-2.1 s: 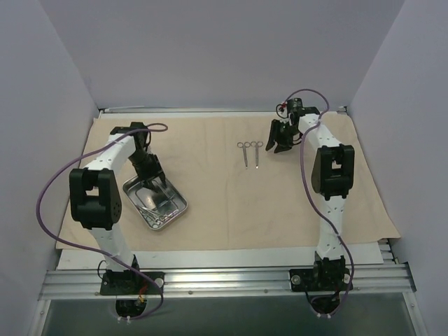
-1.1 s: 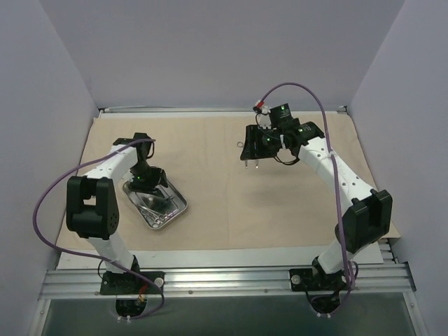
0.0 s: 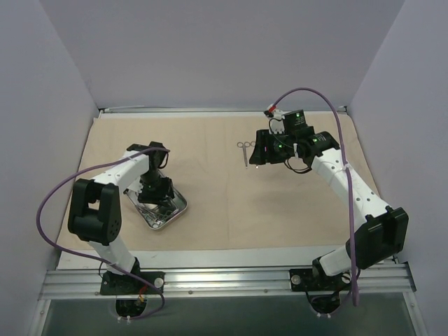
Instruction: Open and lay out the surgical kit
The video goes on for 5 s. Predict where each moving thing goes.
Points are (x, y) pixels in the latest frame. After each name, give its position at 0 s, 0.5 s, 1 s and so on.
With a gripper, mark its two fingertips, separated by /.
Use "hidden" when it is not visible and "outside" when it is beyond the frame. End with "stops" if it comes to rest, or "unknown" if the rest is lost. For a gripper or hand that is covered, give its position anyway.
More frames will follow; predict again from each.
steel surgical scissors: (155, 211) (155, 211) (155, 209) (155, 206) (153, 194) (148, 178) (183, 158) (208, 158) (214, 158) (215, 158) (243, 152)
robot's left gripper: (170, 208)/(172, 199) (169, 206)/(170, 197) (168, 203)/(169, 194) (169, 202)/(169, 197) (170, 195)/(170, 195) (162, 181)/(162, 181) (197, 171)/(197, 171) (215, 170)/(215, 170) (218, 172)/(218, 172) (218, 172)/(218, 172) (190, 170)/(200, 168)
robot's right gripper: (250, 161)/(260, 160) (250, 161)/(260, 160) (251, 161)/(260, 160) (250, 162)/(260, 160) (251, 162)/(260, 160) (248, 158)/(258, 157) (229, 156)/(238, 157) (214, 142)/(222, 146) (211, 147)/(217, 149) (211, 154)/(212, 155) (236, 145)/(239, 145)

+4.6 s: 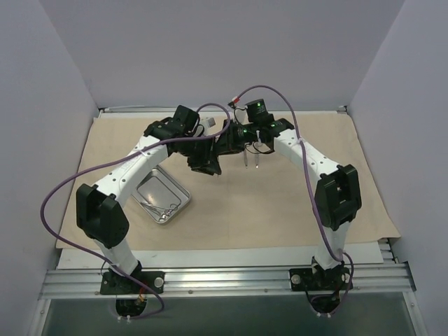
steel surgical scissors: (216, 158) (252, 151) (269, 153) stops
steel ring-handled forceps: (160, 208) (160, 208) (160, 208) (160, 208) (160, 208) (160, 208) (160, 208) (160, 208) (160, 208) (160, 207) (160, 197)
robot's left gripper: (215, 173)/(221, 172) (178, 168)/(187, 166) (171, 176)/(180, 174) (171, 179)/(179, 178) (170, 179)/(177, 177) (168, 180)/(176, 178) (157, 187)/(165, 184) (159, 207)/(166, 202) (165, 209)/(171, 204) (166, 209)/(171, 205) (165, 196)/(168, 194)
robot's right gripper: (212, 153)/(214, 153) (247, 146)/(250, 146) (267, 153)/(270, 153) (269, 150)/(273, 149) (269, 152)/(272, 152) (268, 152)/(275, 151) (262, 138)/(271, 138) (250, 144)/(261, 144) (251, 151)/(261, 150) stops

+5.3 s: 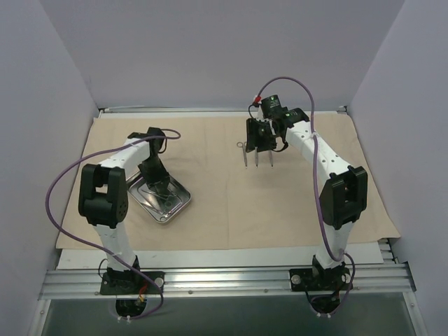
steel ring-handled forceps: (160, 195) (161, 196) (161, 196) (160, 196) (157, 198) (180, 191) (203, 183) (206, 180) (209, 178) (214, 174) (217, 161)
robot's left gripper: (158, 193)/(165, 190) (145, 188)/(155, 183) (147, 194)/(155, 189) (150, 193)/(153, 191) (151, 191)/(151, 191) (165, 168)/(165, 168) (204, 171)/(204, 171) (208, 166)/(208, 166) (209, 166)/(209, 166) (198, 164)/(208, 162) (208, 167)/(215, 164)
robot's right gripper: (247, 151)/(257, 151) (246, 150)/(256, 150) (246, 151)/(256, 150) (246, 149)/(257, 149) (247, 148)/(258, 148) (233, 146)/(245, 146) (208, 146)/(217, 149) (205, 156)/(213, 159) (205, 161)/(208, 162) (215, 155)/(217, 156) (219, 129)/(220, 129)

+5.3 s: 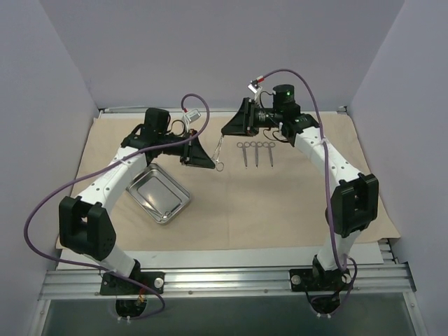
steel ring-handled forceps: (218, 154) (218, 166) (225, 185) (228, 192) (232, 199) (232, 200) hidden hidden (225, 223) stops
robot's left gripper: (215, 165)/(215, 165) (209, 177)/(209, 177) (219, 196)/(219, 196) (223, 205)/(223, 205) (227, 209)/(227, 209) (228, 209)/(228, 209) (229, 209)/(229, 209) (225, 201)/(229, 199) (186, 188)/(192, 184) (168, 183)/(174, 179) (168, 190)/(174, 186)
robot's right gripper: (222, 130)/(225, 132) (221, 164)/(232, 155) (241, 178)/(247, 163) (244, 184)/(246, 168) (239, 188)/(239, 173) (238, 191)/(238, 179) (239, 192)/(238, 183) (236, 188)/(236, 186) (240, 202)/(242, 189) (233, 206)/(231, 196) (232, 214)/(228, 206)

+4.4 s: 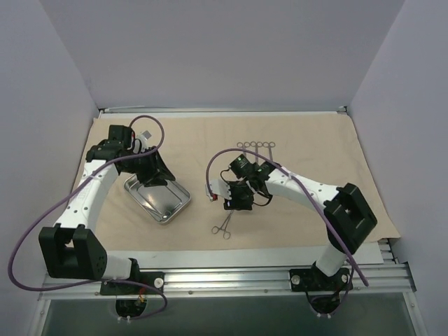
steel ring-handled forceps: (225, 223) (225, 223) (225, 223) (225, 222) (222, 220) (221, 215) (232, 188) (270, 146) (280, 148) (287, 152) (287, 153)
robot's left gripper: (168, 182)/(175, 178) (168, 189)/(174, 184) (169, 189)/(175, 185) (168, 189)/(174, 184) (168, 191)/(174, 186) (168, 191)/(174, 186) (167, 192)/(173, 186) (164, 184)/(170, 179) (162, 185)/(168, 180) stops
robot's right gripper: (237, 209)/(236, 197) (233, 211)/(229, 203) (230, 219)/(226, 211) (231, 219)/(227, 211) (230, 219)/(228, 216) (230, 219)/(228, 216) (242, 188)/(243, 185) (278, 152)/(281, 151) (282, 154)/(285, 153) (287, 157)/(290, 157) (287, 158)/(290, 158)

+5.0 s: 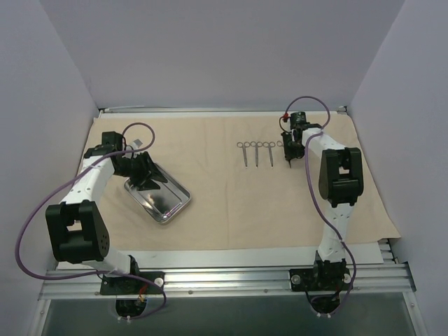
steel ring-handled clamp: (154, 207) (154, 207) (154, 207) (154, 207) (154, 206) (154, 201) (153, 193) (153, 192) (153, 191) (153, 191) (151, 187)
robot's left gripper: (160, 187)/(167, 181) (154, 191)/(161, 185) (156, 196)/(160, 192) (162, 210)/(168, 205) (168, 215)/(172, 211) (165, 204)/(165, 204) (160, 197)/(167, 194) (152, 187)/(158, 185) (150, 193)/(158, 190) (154, 192)/(155, 192) (151, 187)/(152, 187)
robot's right gripper: (287, 158)/(290, 158) (276, 146)/(300, 142) (249, 120)/(271, 120) (254, 134)/(276, 135) (256, 140)/(279, 141) (257, 140)/(281, 142) (255, 141)/(278, 143) (255, 152)/(277, 153) (256, 153)/(278, 153) (257, 150)/(278, 151) (258, 150)/(275, 151)

